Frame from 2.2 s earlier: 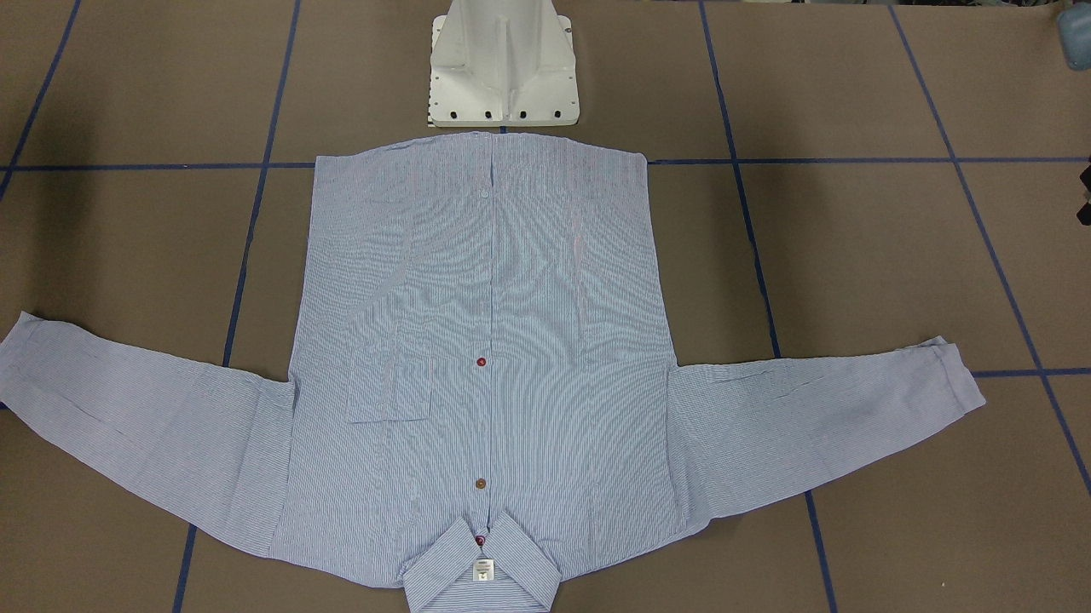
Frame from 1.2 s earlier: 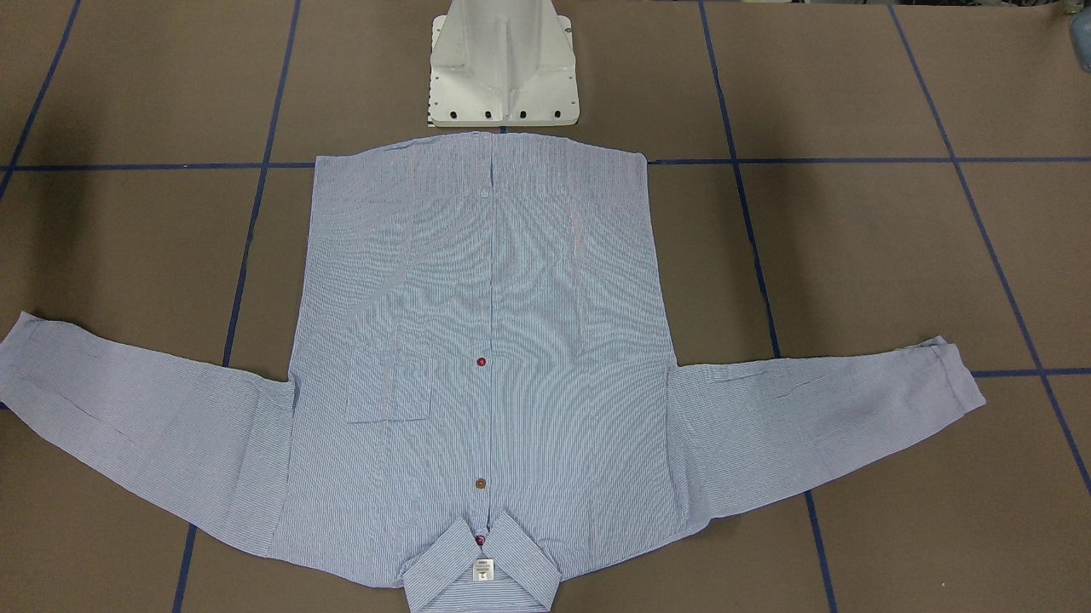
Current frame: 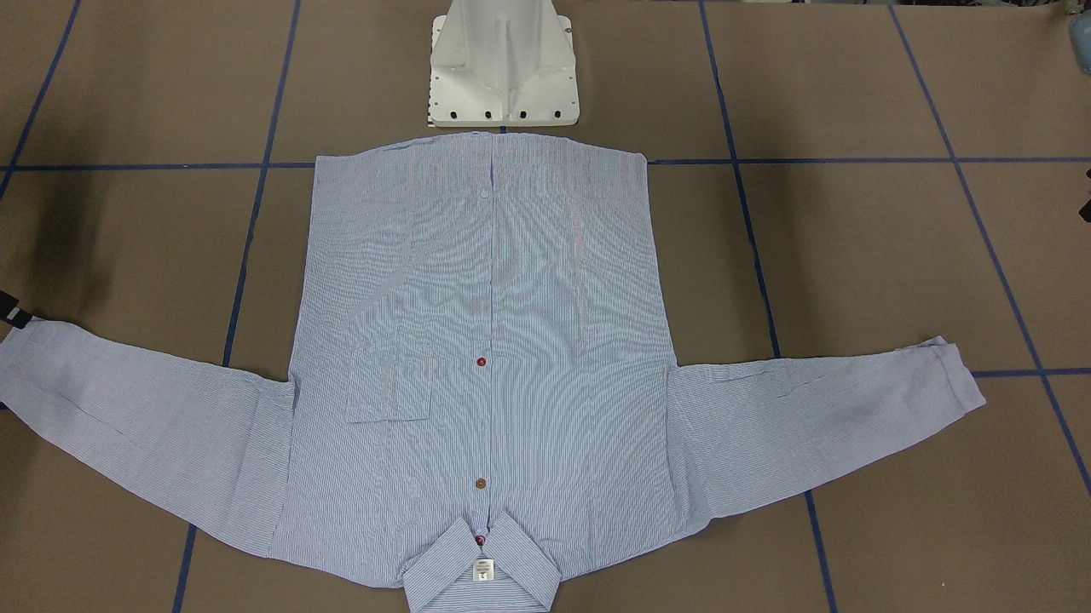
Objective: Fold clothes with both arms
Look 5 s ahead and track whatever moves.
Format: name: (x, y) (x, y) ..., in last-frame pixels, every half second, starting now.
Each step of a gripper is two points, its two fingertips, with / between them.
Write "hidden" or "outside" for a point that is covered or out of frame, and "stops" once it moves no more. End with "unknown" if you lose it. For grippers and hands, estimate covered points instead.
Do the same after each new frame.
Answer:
blue striped button-up shirt: (477, 381) (477, 381) (477, 381) (477, 381) (477, 381) (477, 381) (477, 381) (477, 381) (487, 381) (498, 380) (506, 379)
robot's right gripper: (25, 322)/outside (41, 327)/outside (46, 321)/outside (52, 322)/(8, 303) (56, 326)/(17, 307) (55, 329)/(24, 311) (51, 327)/(35, 317) (45, 326)/(44, 325) (80, 345)/(78, 344) (222, 374)/(219, 374) (405, 364)/(403, 364)

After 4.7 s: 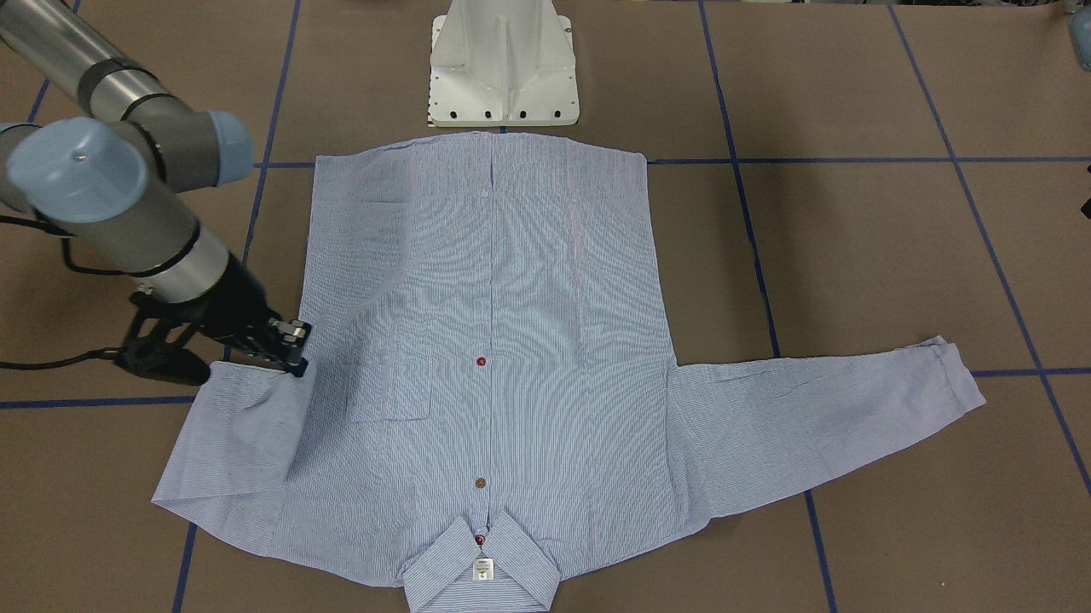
robot's left gripper: outside/(1088, 218) outside/(1087, 214) outside/(1087, 212) outside/(1087, 211) outside/(1086, 213) outside/(1077, 254) (1074, 320)/(1017, 310) (1014, 349)/(968, 351) (974, 354)/(932, 357) (974, 353)/(937, 358) (966, 356)/(942, 360)
robot's right gripper: (291, 372)/(288, 372) (457, 366)/(454, 365) (538, 363)/(536, 362) (555, 358)/(552, 358) (596, 368)/(561, 366) (593, 357)/(527, 352) (511, 323)/(449, 318) (469, 316)/(407, 311) (452, 310)/(391, 305) stops

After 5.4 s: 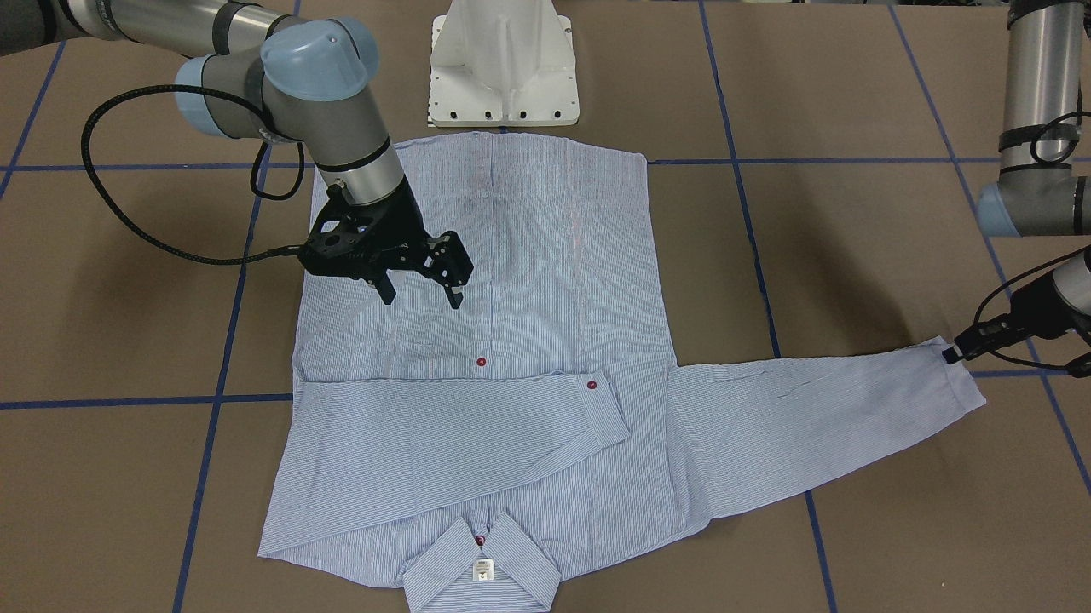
blue striped button-up shirt: (522, 375) (522, 375) (522, 375) (520, 375) (518, 375) (516, 375) (508, 373) (495, 370) (482, 368) stops
robot's left gripper: (962, 357)/(945, 359) (959, 357)/(946, 359) (958, 357)/(946, 359) (955, 357)/(949, 358) (939, 357)/(938, 357) (896, 372)/(896, 372) (790, 387)/(790, 387) (596, 366)/(596, 366) (459, 341)/(458, 341) (411, 325)/(411, 325) (380, 298)/(380, 298)
robot's right gripper: (456, 305)/(394, 301) (457, 304)/(395, 301) (457, 303)/(395, 300) (456, 303)/(394, 300) (449, 306)/(386, 302) (392, 314)/(330, 308) (349, 326)/(288, 316) (227, 350)/(169, 332) (168, 360)/(110, 339) (161, 362)/(103, 340) (158, 363)/(100, 340)

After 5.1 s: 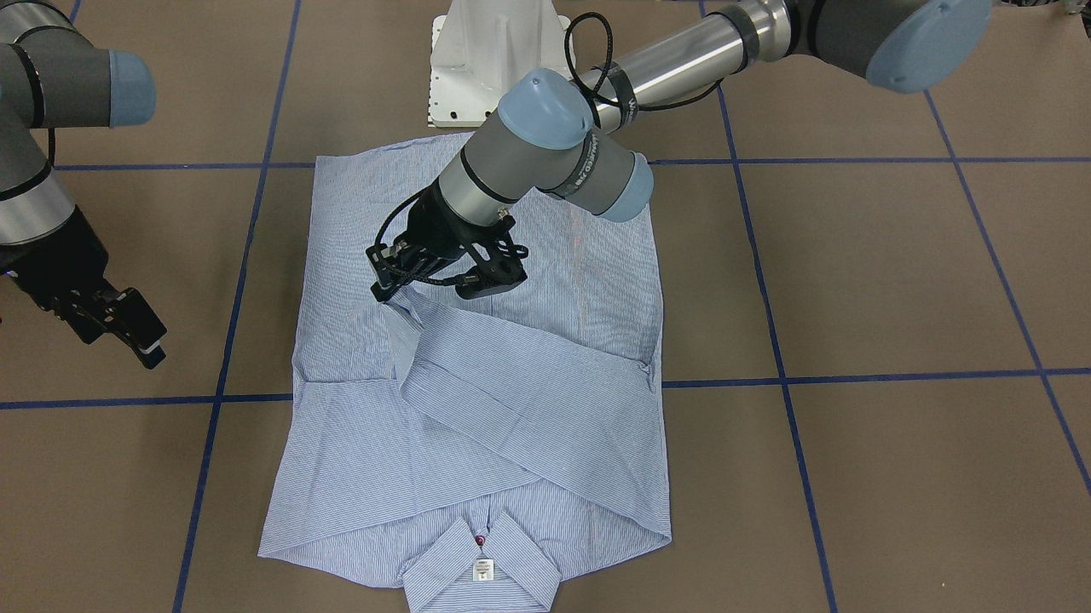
robot's left gripper: (377, 296)/(377, 296) (363, 294)/(362, 294) (359, 291)/(335, 294) (389, 266)/(331, 269) (501, 212)/(452, 202) (557, 187)/(511, 168) (564, 186)/(521, 167) stops
robot's right gripper: (157, 363)/(99, 340) (155, 364)/(98, 341) (156, 363)/(98, 340) (183, 338)/(130, 316) (283, 249)/(238, 228) (335, 180)/(296, 158) (334, 172)/(305, 148) (335, 176)/(311, 154) (336, 174)/(315, 155) (334, 172)/(317, 156) (327, 167)/(322, 163)

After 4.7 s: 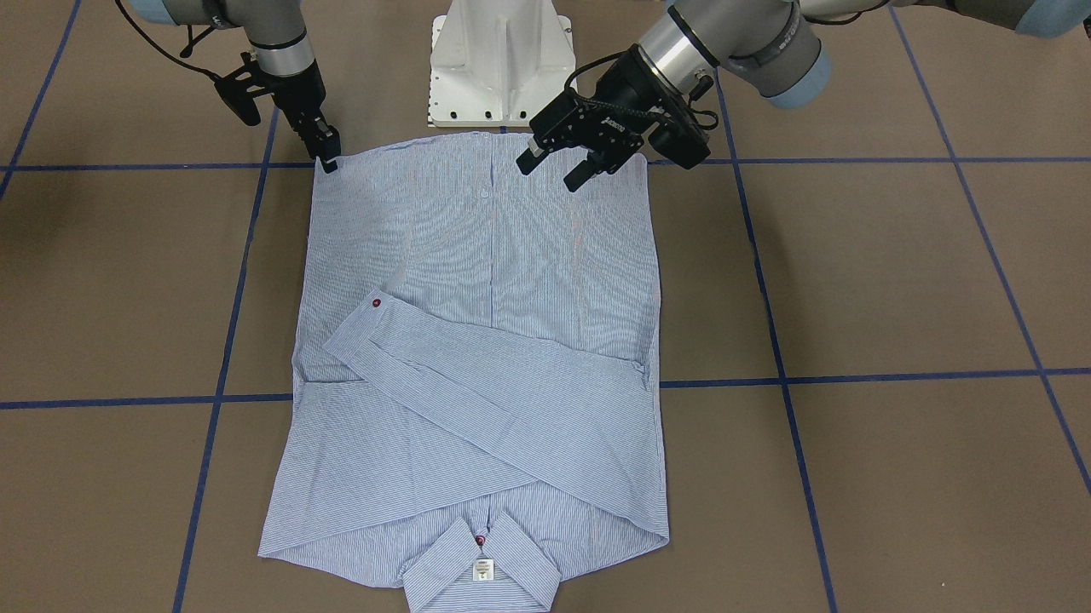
robot's left gripper: (565, 188)/(521, 171) (566, 189)/(523, 172) (589, 178)/(547, 175) (640, 162)/(600, 169) (657, 158)/(618, 167) (660, 160)/(627, 171) (652, 157)/(630, 165) (644, 159)/(635, 162) (641, 159)/(641, 159) (637, 136)/(637, 136) (625, 112)/(624, 113)
robot's right gripper: (332, 171)/(318, 158) (326, 164)/(325, 163) (331, 158)/(330, 157) (333, 156)/(333, 156) (333, 156)/(333, 156) (331, 158)/(331, 157) (328, 158)/(327, 158) (327, 159)/(327, 158) (321, 160)/(321, 159) (318, 147)/(317, 147) (311, 138)/(310, 138)

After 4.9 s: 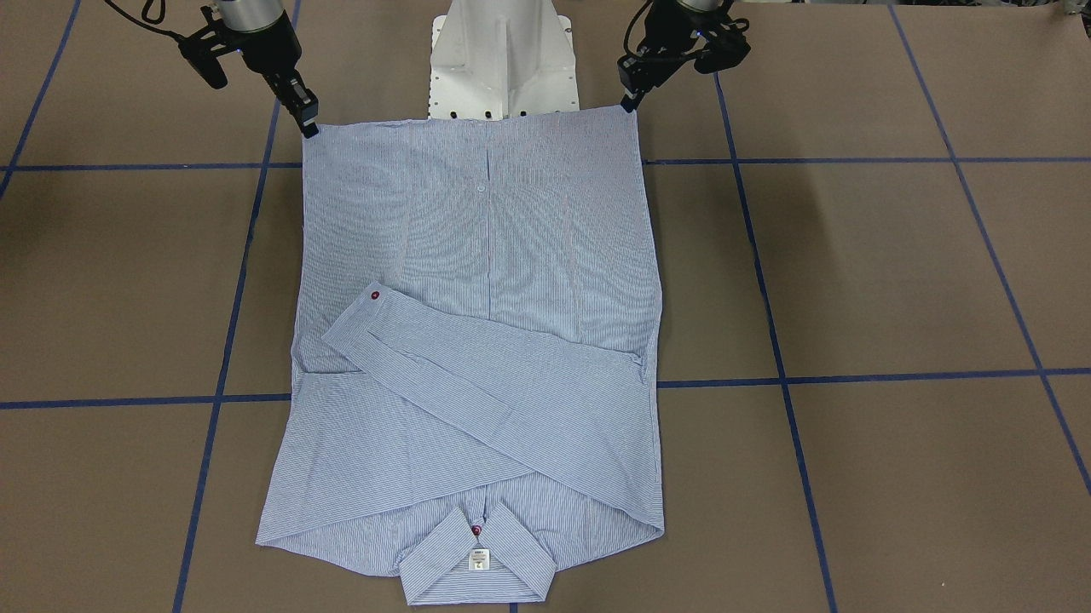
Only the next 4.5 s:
blue striped button-up shirt: (472, 347) (472, 361) (472, 375) (472, 389) (471, 407) (471, 425) (471, 434) (471, 439) stops
robot's left gripper: (626, 113)/(625, 113) (631, 132)/(631, 132) (675, 166)/(675, 166) (684, 211)/(684, 211) (681, 277)/(681, 277) (687, 350)/(687, 351) (689, 430)/(689, 430) (688, 486)/(688, 486) (687, 507)/(687, 507) (685, 513)/(684, 513)
robot's right gripper: (312, 136)/(312, 135) (295, 159)/(295, 158) (266, 180)/(266, 180) (269, 225)/(269, 224) (268, 259)/(268, 258) (248, 314)/(248, 313) (232, 376)/(232, 374) (240, 435)/(240, 434) (247, 471)/(246, 470) (258, 488)/(258, 487)

